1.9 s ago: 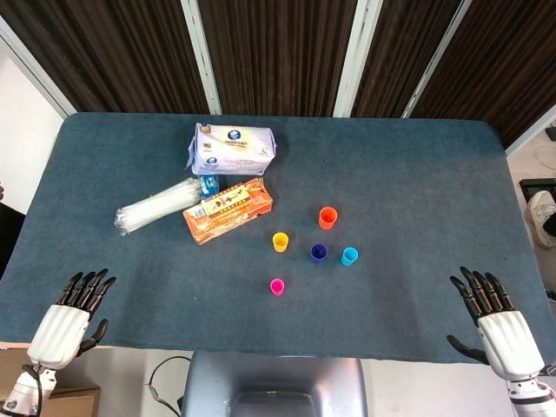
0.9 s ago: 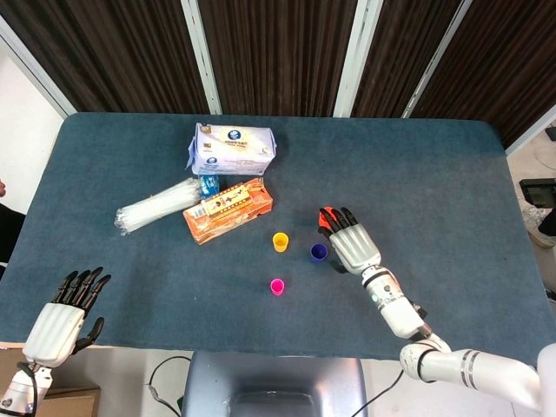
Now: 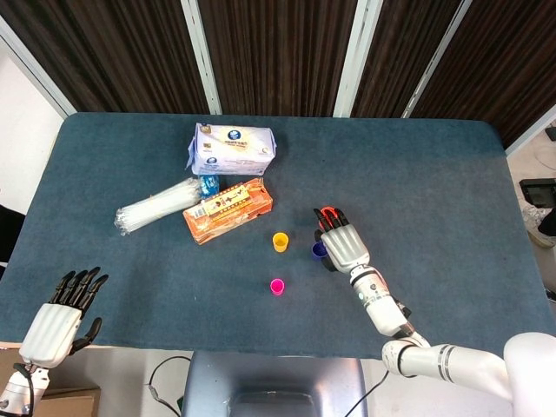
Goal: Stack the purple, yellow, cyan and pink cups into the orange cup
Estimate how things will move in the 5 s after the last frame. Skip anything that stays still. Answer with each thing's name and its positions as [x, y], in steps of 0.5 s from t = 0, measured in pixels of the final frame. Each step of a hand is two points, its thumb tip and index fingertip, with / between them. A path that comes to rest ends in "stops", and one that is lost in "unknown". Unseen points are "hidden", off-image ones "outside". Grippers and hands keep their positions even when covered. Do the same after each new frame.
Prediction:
purple cup: [320, 252] [336, 208] [334, 210] [328, 215] stops
yellow cup: [281, 242] [281, 242] [281, 242] [281, 242] [281, 242] [281, 242] [281, 239] [310, 216] [329, 207] [328, 214] [328, 215]
right robot hand: [322, 259]/[317, 240] [338, 217]/[338, 198] [337, 219]/[336, 200] [328, 228]/[321, 196] [305, 243]/[293, 207] [286, 252]/[275, 225] [284, 248]/[277, 228] [312, 225]/[310, 205] [331, 216]/[331, 196] [331, 224]/[327, 194] [345, 254]/[333, 214]

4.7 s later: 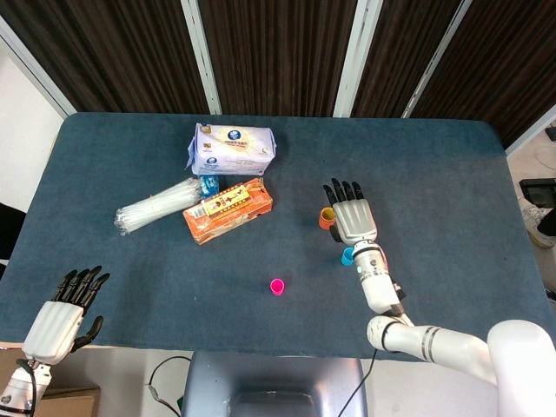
cyan cup: [349, 256] [349, 256] [349, 256] [348, 254] [343, 234] [335, 211] [330, 214] stops
pink cup: [277, 287] [277, 287] [277, 287] [277, 287] [277, 287] [277, 287] [277, 287] [277, 287] [277, 287] [277, 287] [283, 275]
right robot hand: [332, 227]/[325, 186] [354, 273]/[339, 232] [355, 266]/[345, 239] [352, 262]/[346, 242] [345, 242]/[343, 223] [336, 219]/[336, 200] [330, 226]/[325, 194] [315, 259]/[301, 218] [299, 301]/[278, 267] [284, 295]/[271, 273] [286, 283]/[279, 265]

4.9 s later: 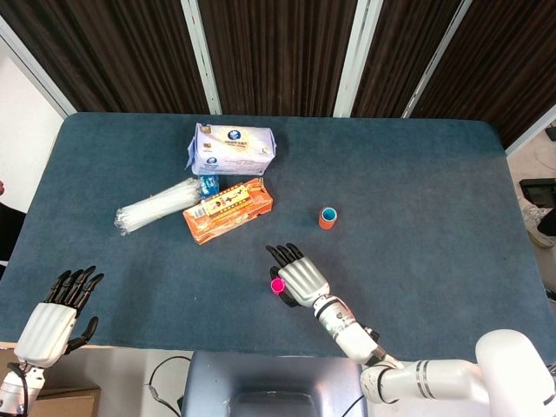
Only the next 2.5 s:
pink cup: [277, 286] [304, 232] [324, 210] [329, 210] stops
right robot hand: [281, 294]/[273, 275] [305, 240]/[303, 222] [324, 218]/[324, 200] [332, 221]/[330, 198] [354, 241]/[350, 203] [374, 259]/[369, 210]

